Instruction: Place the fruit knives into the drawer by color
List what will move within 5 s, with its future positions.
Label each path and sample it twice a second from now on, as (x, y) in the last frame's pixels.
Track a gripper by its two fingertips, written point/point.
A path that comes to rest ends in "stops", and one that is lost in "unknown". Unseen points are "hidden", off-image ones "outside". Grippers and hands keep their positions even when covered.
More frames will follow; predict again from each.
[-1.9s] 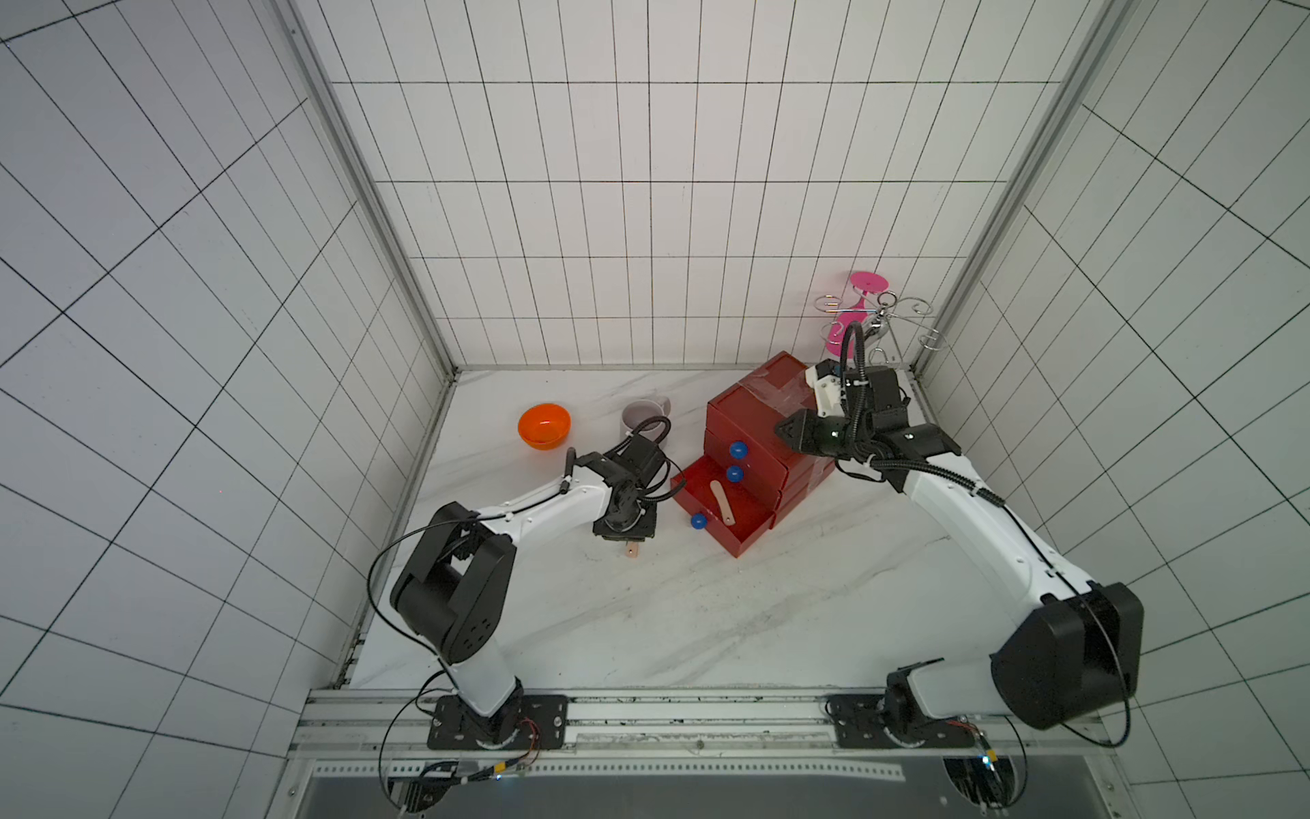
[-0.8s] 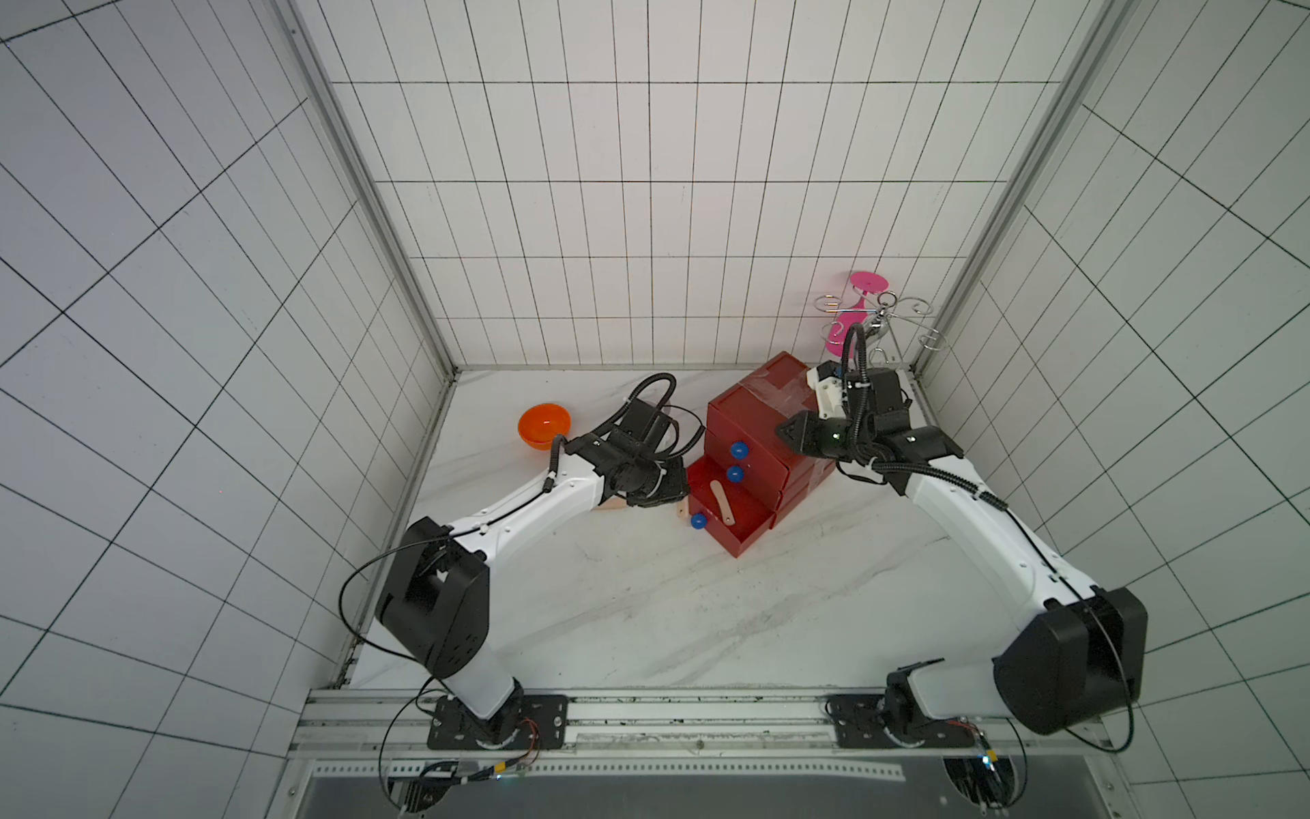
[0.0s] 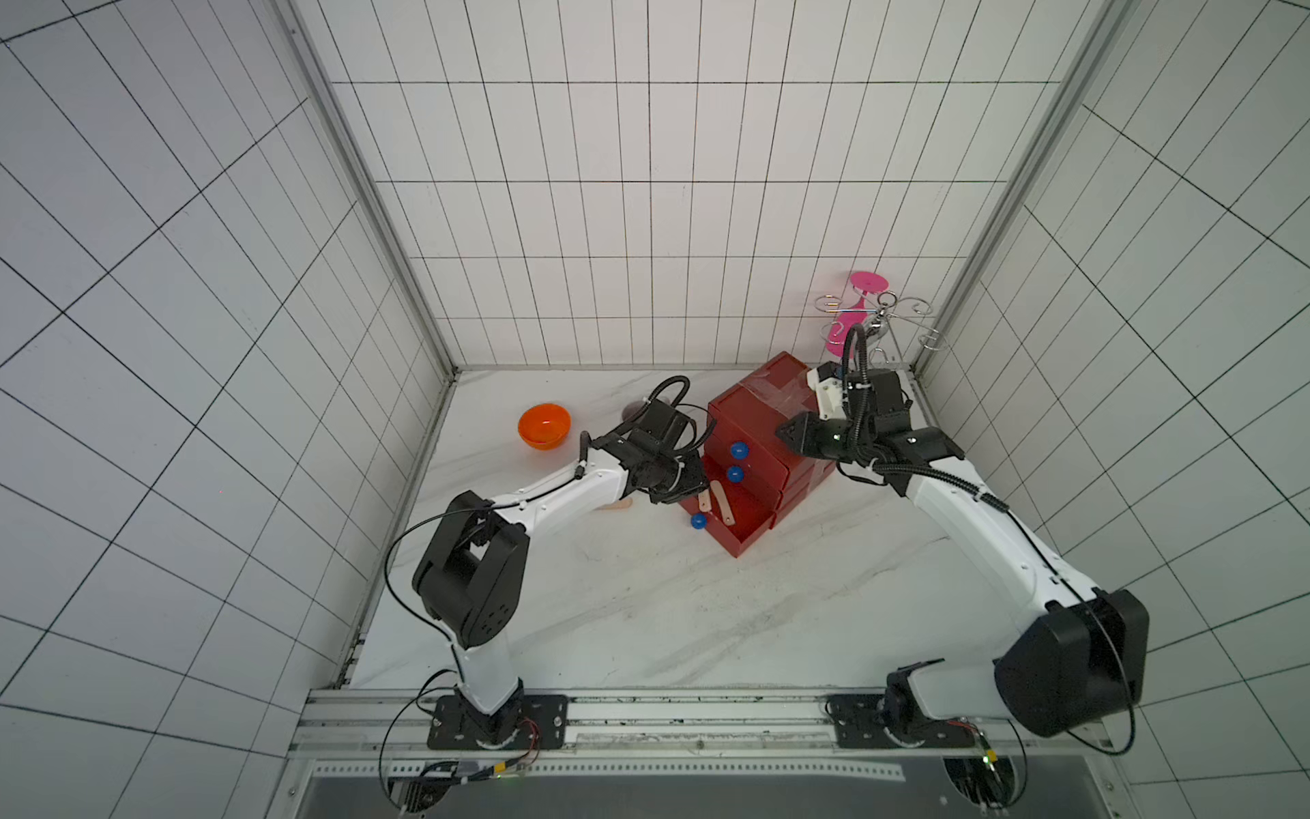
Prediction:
beige fruit knife: (700, 487) (708, 493) (708, 501) (710, 505) stops
left gripper: (694, 491)/(704, 487) (702, 495)/(712, 491) (702, 501)/(712, 495) (666, 493)/(686, 487) (628, 483)/(657, 477) (590, 474)/(628, 467) (579, 482)/(613, 477) (573, 494)/(602, 490) (573, 514)/(602, 510) (581, 505)/(611, 500) (585, 502)/(616, 498)

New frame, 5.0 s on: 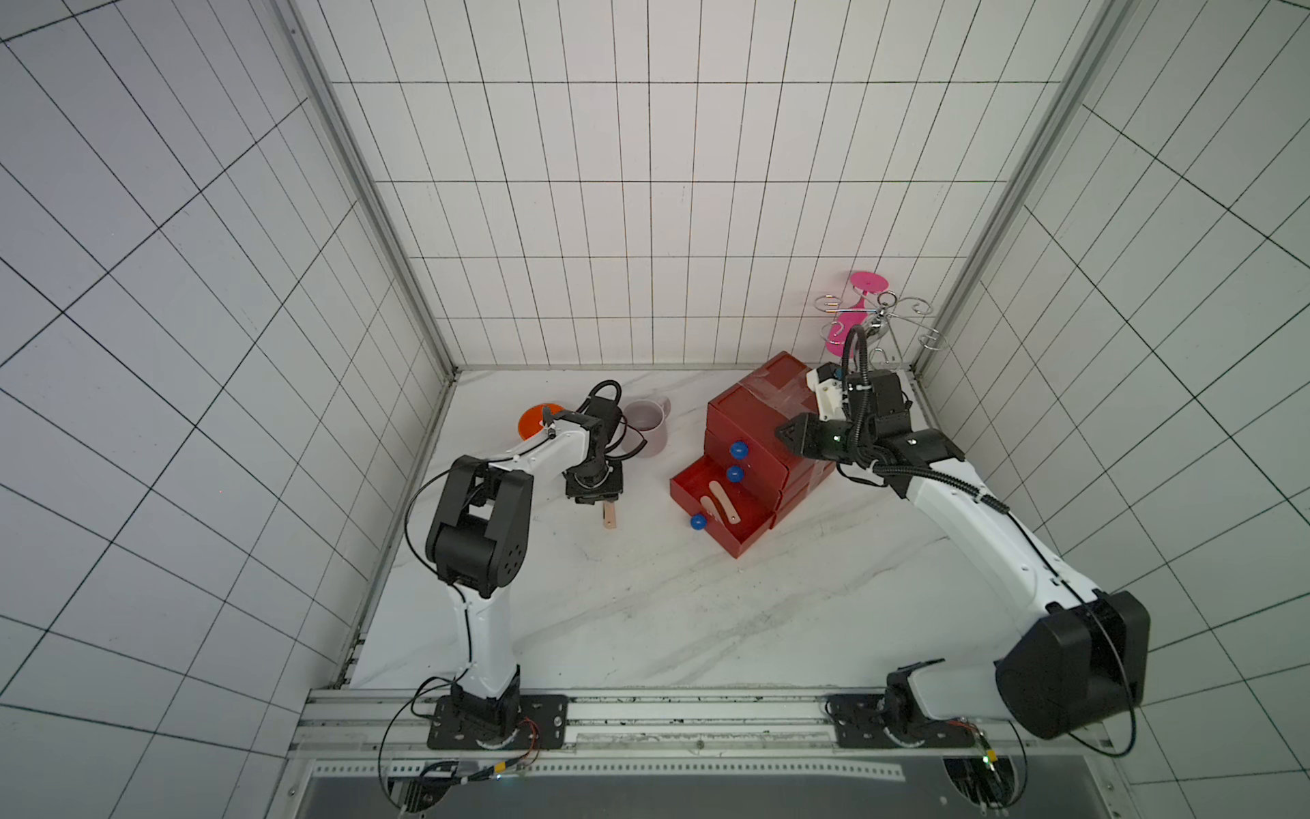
beige fruit knife: (608, 508) (606, 508) (603, 509) (602, 511) (649, 495) (693, 487) (708, 488) (708, 495) (710, 502) (714, 507) (716, 511)
left gripper: (585, 502)/(616, 498) (590, 503)/(616, 499) (595, 504)/(610, 501) (596, 505)/(606, 503) (643, 493)/(653, 491) (685, 485)/(696, 482) (701, 486)/(711, 482) (702, 493)/(712, 489) stops

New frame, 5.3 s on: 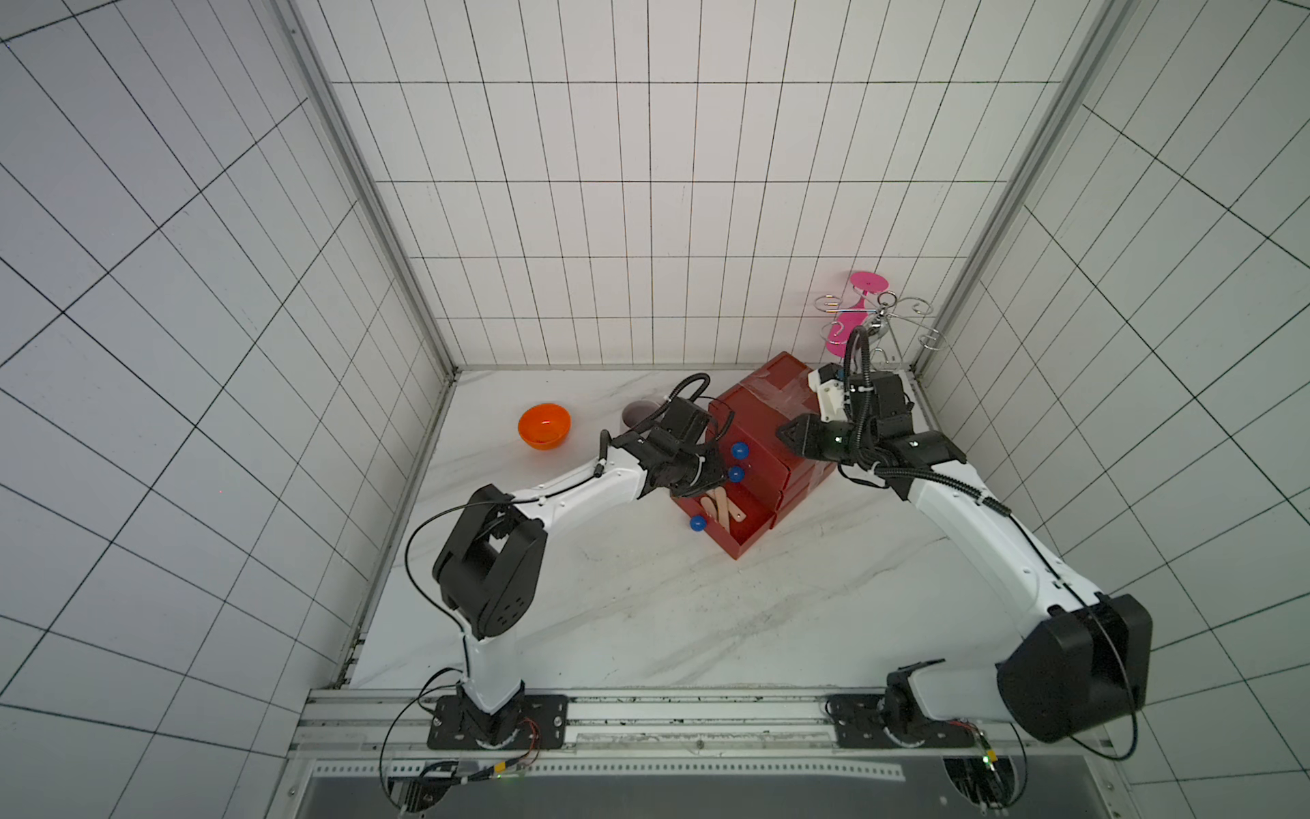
red drawer with blue knob: (723, 504) (723, 504) (723, 504) (725, 503) (733, 499) (743, 491) (750, 484) stops
left gripper: (696, 493)/(718, 481) (682, 508)/(702, 494) (674, 532)/(691, 518) (682, 530)/(698, 516) (691, 521)/(706, 506) (702, 510)/(716, 497) (711, 504)/(724, 490) (718, 503)/(730, 489) (720, 503)/(733, 487) (675, 493)/(693, 473) (617, 491)/(641, 469)

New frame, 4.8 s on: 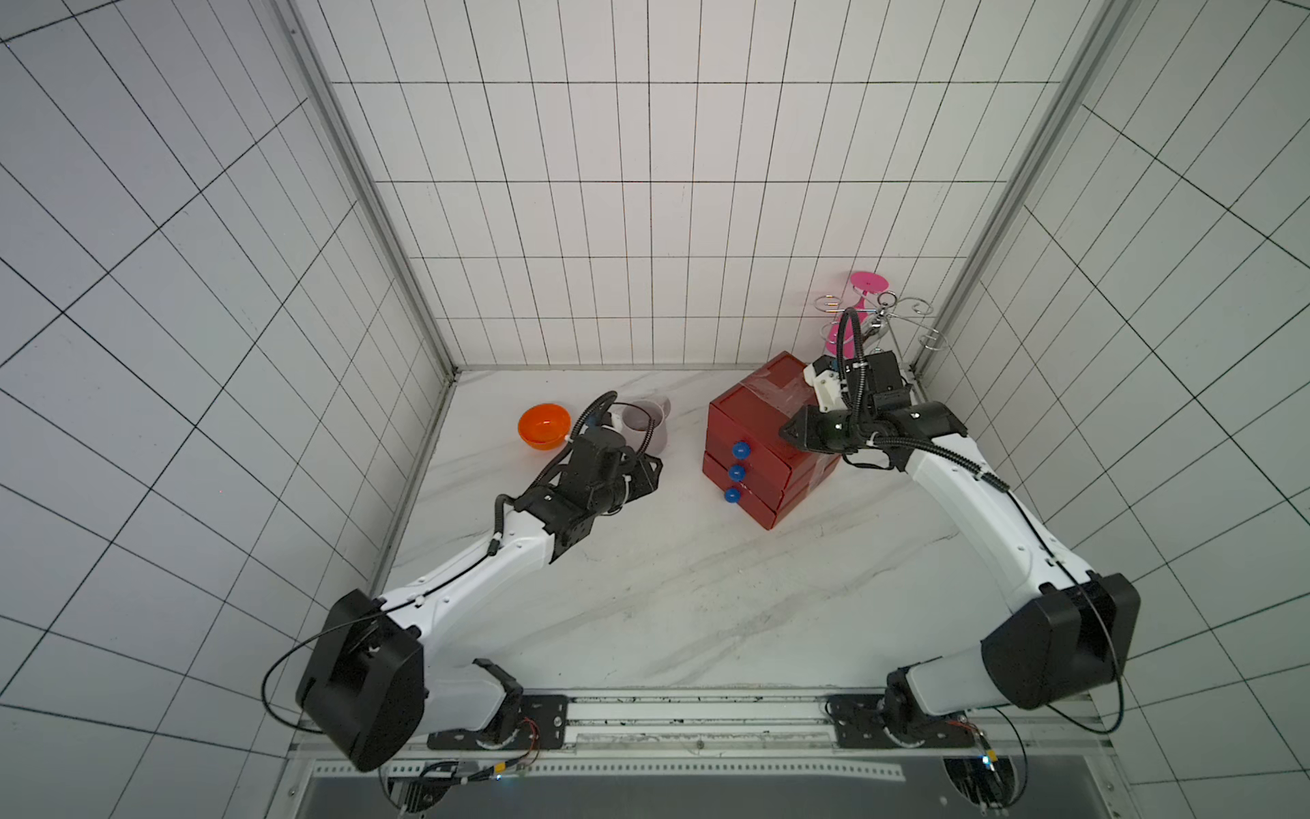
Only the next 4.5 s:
left gripper: (639, 489)/(661, 467) (583, 493)/(610, 473) (518, 471)/(563, 463) (505, 472)/(561, 466) (491, 473)/(559, 469) (494, 472)/(563, 471) (497, 471)/(568, 473) stops
right gripper: (780, 428)/(792, 444) (792, 420)/(809, 442) (809, 440)/(835, 485) (822, 481)/(843, 529) (835, 522)/(851, 573) (844, 506)/(850, 550) (854, 490)/(848, 527) (847, 480)/(841, 512) stops

